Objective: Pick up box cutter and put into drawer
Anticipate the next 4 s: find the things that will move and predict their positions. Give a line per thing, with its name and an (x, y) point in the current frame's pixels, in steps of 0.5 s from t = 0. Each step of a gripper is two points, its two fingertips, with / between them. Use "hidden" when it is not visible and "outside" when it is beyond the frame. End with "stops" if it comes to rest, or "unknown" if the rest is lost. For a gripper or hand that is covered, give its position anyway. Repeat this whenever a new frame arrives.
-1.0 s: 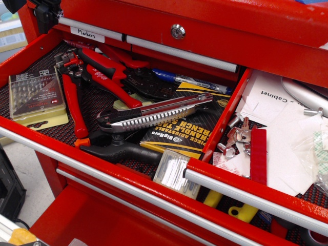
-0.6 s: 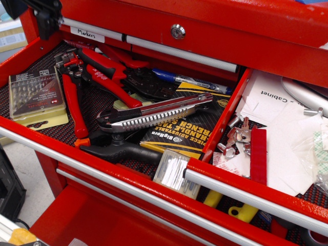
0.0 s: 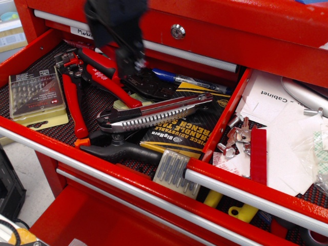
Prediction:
silver and black box cutter: (152, 113) (152, 113) (152, 113) (152, 114) (146, 107) (128, 96) (151, 65) (231, 95) (285, 107)
black robot gripper: (124, 78)/(101, 50) (159, 108)/(142, 81) (167, 117)/(152, 93) (169, 128)/(155, 103) (166, 122)/(155, 101) (151, 108)/(139, 88) (182, 76)/(162, 57) (270, 102)/(241, 80) (319, 109)/(285, 90)

